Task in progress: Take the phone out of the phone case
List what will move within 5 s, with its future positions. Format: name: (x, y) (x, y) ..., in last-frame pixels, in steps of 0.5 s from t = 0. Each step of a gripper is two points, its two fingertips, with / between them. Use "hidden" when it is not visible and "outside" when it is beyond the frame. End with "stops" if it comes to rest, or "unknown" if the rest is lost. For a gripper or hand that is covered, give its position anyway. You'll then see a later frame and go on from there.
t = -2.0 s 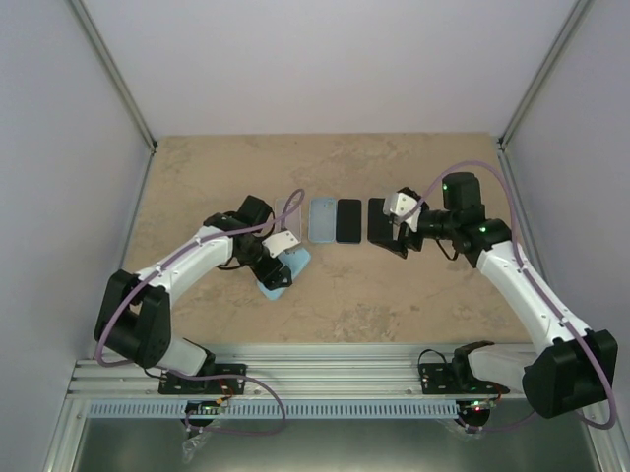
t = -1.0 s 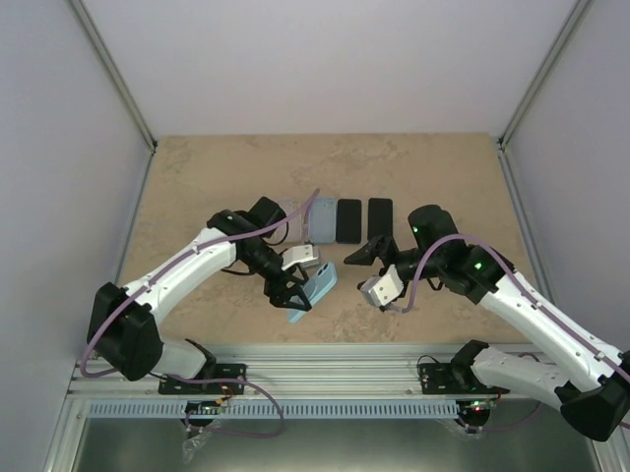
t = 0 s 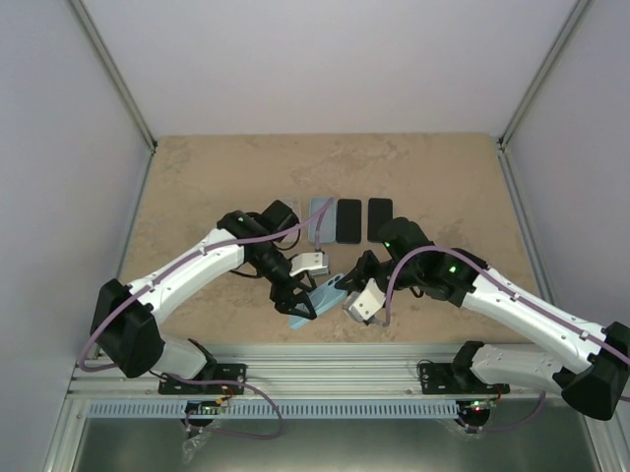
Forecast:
light blue phone case: (318, 300) (322, 285) (324, 275) (325, 259) (327, 241) (336, 216) (341, 202) (342, 203) (343, 206) (348, 207) (349, 214)
purple phone with black screen: (318, 300) (322, 285) (324, 276) (325, 260) (327, 242) (336, 216) (341, 202) (342, 203) (343, 206) (348, 207) (349, 214)
robot's left gripper: (316, 293)/(315, 317) (305, 249)/(309, 285) (304, 257)/(307, 283) (312, 280)/(312, 284) (314, 252)/(315, 255) (328, 217)/(330, 219) (335, 211)/(336, 212) (335, 216)/(336, 217) (335, 218)/(336, 222) (316, 217)/(323, 232) (311, 232)/(314, 243)
robot's right gripper: (339, 289)/(337, 286) (347, 277)/(346, 273) (349, 265)/(348, 261) (348, 270)/(348, 267) (356, 222)/(356, 195) (360, 195)/(363, 176) (359, 190)/(359, 184) (352, 193)/(351, 191) (350, 197)/(349, 197) (358, 199)/(358, 198) (360, 205)/(359, 204)

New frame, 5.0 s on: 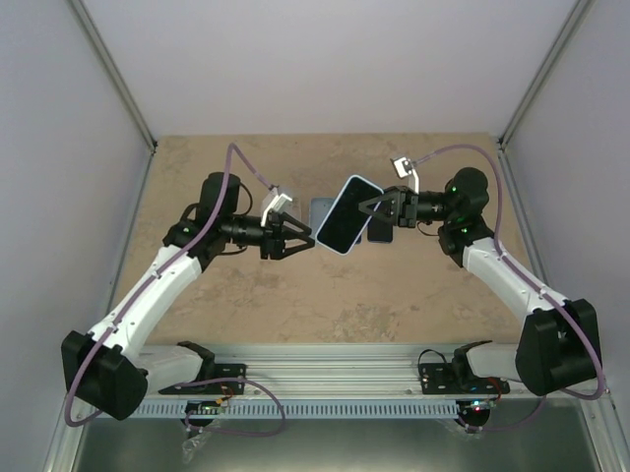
light blue phone case: (349, 214) (349, 216) (350, 216) (350, 217) (349, 217) (350, 214) (351, 212) (349, 217) (344, 224) (337, 235) (334, 226)
purple phone with black screen: (349, 214) (349, 216) (350, 216) (350, 217) (349, 217) (350, 214) (351, 212) (349, 217) (344, 224) (337, 235) (334, 226)
robot's left gripper: (311, 232)/(314, 243) (311, 234)/(314, 243) (313, 231)/(315, 240) (313, 233)/(315, 240) (315, 236)/(315, 242) (314, 231)/(316, 236) (314, 227)/(316, 231) (318, 231)/(319, 235) (324, 238)/(324, 242) (329, 246)/(329, 249) (328, 238)/(328, 239)
robot's right gripper: (360, 205)/(359, 204) (361, 207)/(360, 206) (361, 207)/(360, 206) (360, 207)/(360, 206) (359, 208)/(359, 207) (360, 205)/(360, 204) (361, 204)/(360, 203) (361, 204)/(360, 203) (350, 215)/(349, 214) (342, 227)/(341, 226) (342, 216)/(340, 213)

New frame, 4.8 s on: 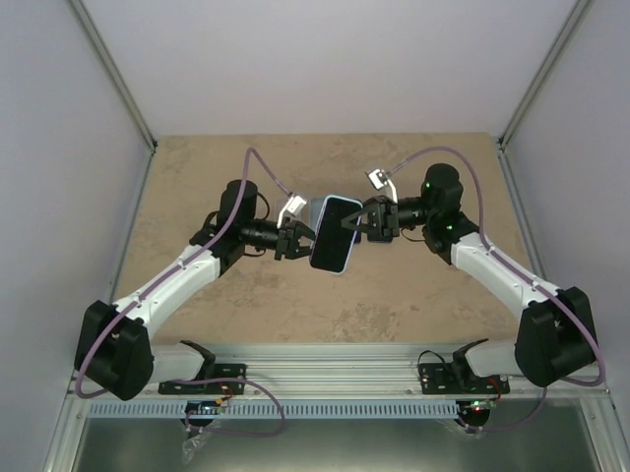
light blue phone case: (336, 234) (328, 211) (309, 199) (299, 200) (296, 200) (292, 200) stops
purple phone with black screen: (336, 234) (328, 211) (309, 199) (299, 200) (296, 200) (292, 200) (291, 200) (293, 201) (294, 202) (294, 199) (293, 197)
robot's left gripper: (329, 245)/(329, 247) (324, 226)/(324, 227) (305, 213)/(306, 212) (297, 211)/(298, 209) stops
robot's right gripper: (341, 223)/(340, 222) (345, 192)/(345, 178) (335, 185)/(354, 161) (309, 215)/(327, 182) (294, 227)/(306, 198) (293, 218)/(302, 196) (289, 219)/(297, 197) (289, 220)/(298, 195) (293, 216)/(298, 201) (298, 212)/(301, 201) (299, 206)/(300, 203)

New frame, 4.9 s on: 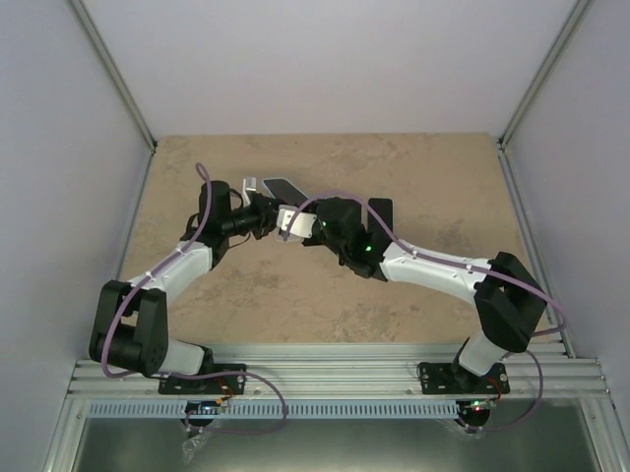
purple phone with black screen: (292, 198) (297, 189) (316, 179) (359, 174) (402, 194) (416, 212) (417, 219) (416, 225) (414, 226) (413, 221) (412, 218)
robot's left gripper: (293, 209)/(294, 207) (294, 218)/(295, 215) (294, 222)/(295, 220) (291, 216)/(293, 214) (290, 213)/(292, 211) stops
robot's right gripper: (299, 206)/(299, 203) (311, 191)/(312, 188) (323, 188)/(324, 186) (371, 174)/(373, 172) (415, 202)/(416, 200) (423, 220)/(424, 218) (422, 228)/(422, 226) (418, 239)/(418, 234) (414, 251)/(416, 239) (409, 242)/(411, 227) (401, 249)/(406, 219)

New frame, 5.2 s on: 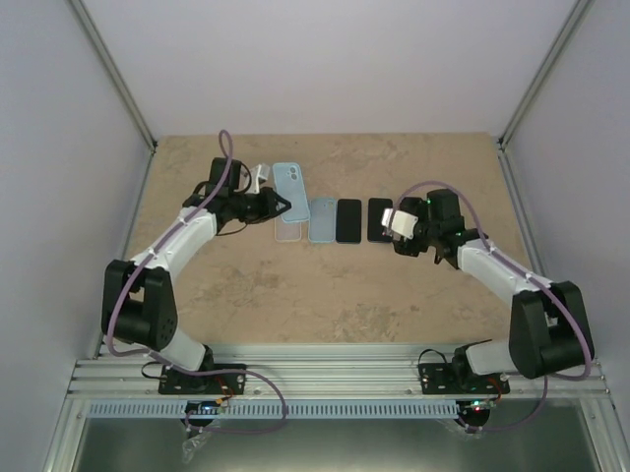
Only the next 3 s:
light blue phone case: (291, 192) (273, 203) (255, 215) (256, 219) stops
robot's left gripper: (287, 207)/(290, 206) (261, 216)/(264, 215) (249, 227)/(251, 226) (249, 228)/(251, 227) (237, 228)/(252, 223) (208, 165)/(238, 166) (189, 151)/(223, 151)
robot's right gripper: (394, 240)/(404, 207) (390, 221)/(409, 187) (388, 220)/(411, 189) (388, 220)/(412, 189) (388, 220)/(412, 190) (410, 186)/(440, 160) (461, 175)/(494, 163)

